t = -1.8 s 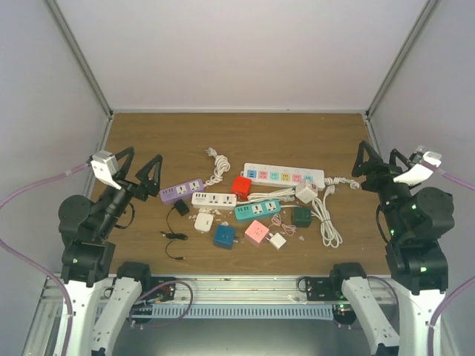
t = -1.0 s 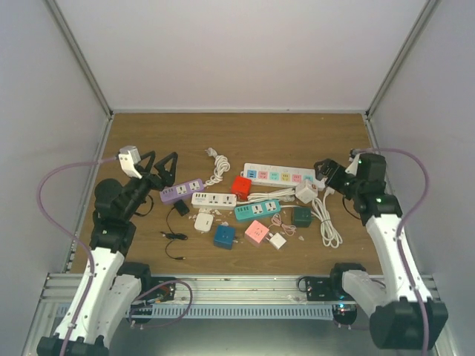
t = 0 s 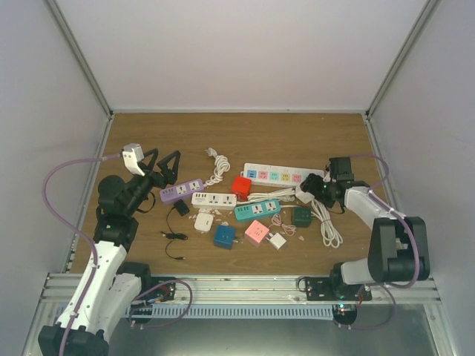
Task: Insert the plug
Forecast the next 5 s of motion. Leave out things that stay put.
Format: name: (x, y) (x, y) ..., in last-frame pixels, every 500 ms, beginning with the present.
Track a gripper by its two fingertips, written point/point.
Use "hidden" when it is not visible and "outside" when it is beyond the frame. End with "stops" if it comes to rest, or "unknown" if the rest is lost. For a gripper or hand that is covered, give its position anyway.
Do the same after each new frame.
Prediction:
white cube adapter: (306, 192) (293, 183) (280, 174) (271, 173) (263, 174) (264, 173) (257, 165) (253, 164) (252, 163) (253, 155) (262, 156)
robot's left gripper: (156, 150)/(177, 152) (160, 150)/(181, 154) (212, 167)/(224, 169) (228, 175)/(240, 178) (244, 169)/(253, 180) (253, 173)/(258, 182) (249, 168)/(254, 172) (246, 168)/(247, 168) (245, 168)/(245, 166) (228, 160)/(232, 157) (181, 146)/(202, 147)
robot's right gripper: (301, 185)/(317, 196) (302, 180)/(315, 187) (280, 172)/(288, 174) (263, 172)/(268, 179) (263, 167)/(265, 181) (263, 165)/(264, 180) (257, 163)/(266, 173) (256, 162)/(266, 159) (252, 162)/(254, 163) (252, 156)/(255, 156) (261, 151)/(274, 154)

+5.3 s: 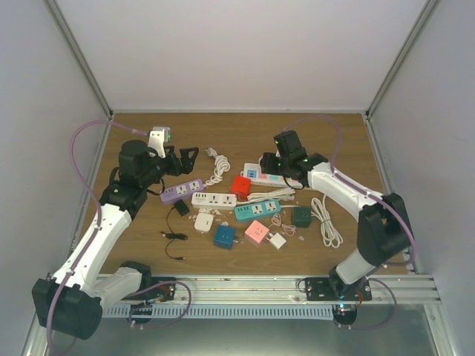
robot's right gripper: (261, 163)/(277, 165) (259, 170)/(275, 171) (257, 169)/(272, 170) (256, 170)/(272, 170) (258, 170)/(274, 170) (256, 170)/(272, 170) (257, 170)/(273, 171) (259, 170)/(275, 171) stops

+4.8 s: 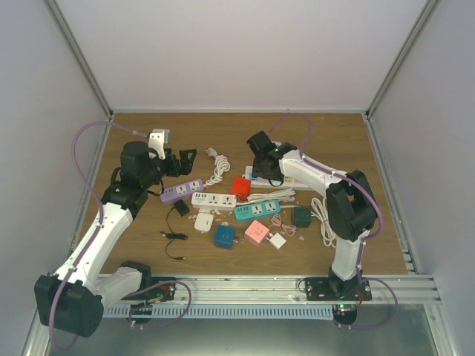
red cube adapter: (240, 188) (240, 188) (240, 188) (240, 188) (240, 188) (240, 188) (241, 188) (247, 185) (264, 172) stops
long white power strip with coloured sockets: (285, 179) (285, 179) (286, 174) (287, 170) stops
robot's left gripper: (170, 150)/(195, 151) (170, 151)/(195, 152) (171, 152)/(195, 153) (177, 154)/(200, 157) (216, 171)/(239, 179) (232, 183)/(254, 188) (233, 190)/(249, 194) (237, 186)/(253, 194) (256, 169)/(269, 187) (256, 164)/(267, 182) (257, 165)/(266, 181)
robot's right gripper: (258, 172)/(274, 174) (259, 174)/(274, 176) (260, 165)/(276, 168) (258, 160)/(283, 163) (268, 162)/(295, 167) (275, 178)/(301, 185) (276, 180)/(300, 185) (273, 181)/(295, 187) (273, 166)/(291, 177) (267, 164)/(277, 181) (263, 166)/(270, 180)

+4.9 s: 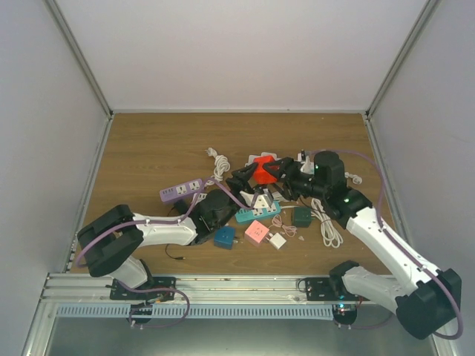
red cube adapter: (265, 170) (261, 168) (267, 163) (262, 171) (262, 173) (275, 169) (288, 165) (295, 163) stops
robot's left gripper: (257, 165)/(266, 181) (254, 163)/(263, 180) (259, 147)/(273, 177) (257, 164)/(263, 183) (255, 170)/(261, 189) (240, 155)/(255, 184) (217, 137)/(242, 161) (212, 138)/(237, 162) stops
robot's right gripper: (264, 166)/(270, 180) (261, 165)/(269, 178) (264, 164)/(274, 170) (260, 175)/(269, 176) (255, 175)/(264, 177) (274, 159)/(287, 162) (291, 158)/(308, 160) (285, 161)/(301, 161) (283, 164)/(299, 164) (284, 163)/(300, 163) (287, 163)/(304, 163)

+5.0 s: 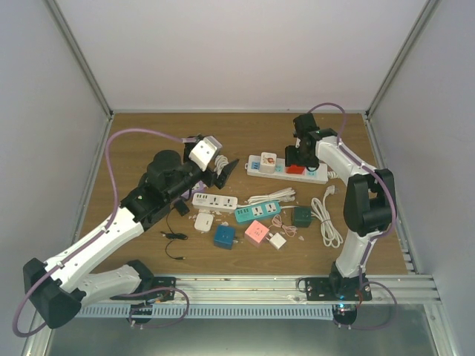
robot's right gripper: (287, 163)/(304, 163) (283, 162)/(300, 163) (283, 164)/(299, 165) (283, 163)/(300, 164) (283, 163)/(300, 165) (283, 164)/(299, 166) (282, 164)/(298, 166) (282, 161)/(298, 164) (279, 159)/(302, 166) (284, 162)/(310, 168) (291, 205)/(314, 211)

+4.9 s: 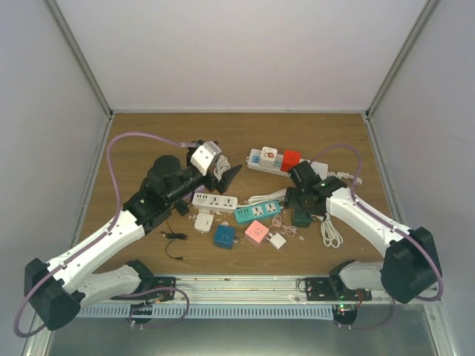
dark green cube adapter: (301, 217) (300, 216) (299, 215) (283, 203) (258, 184) (252, 186) (253, 189) (252, 187) (249, 185) (245, 184) (242, 184)
robot's left gripper: (217, 143)/(240, 166) (217, 143)/(241, 165) (218, 143)/(241, 165) (219, 144)/(242, 166) (229, 150)/(247, 176) (240, 163)/(247, 200) (246, 172)/(246, 208) (249, 178)/(250, 197) (246, 175)/(249, 198) (242, 176)/(245, 199) (240, 175)/(244, 199)
robot's right gripper: (289, 201)/(312, 206) (293, 214)/(311, 218) (291, 212)/(310, 216) (289, 210)/(306, 213) (256, 182)/(267, 185) (254, 188)/(254, 184) (260, 197)/(255, 189) (258, 189)/(254, 183) (253, 188)/(250, 183) (249, 185)/(246, 184) (247, 184)/(245, 186)

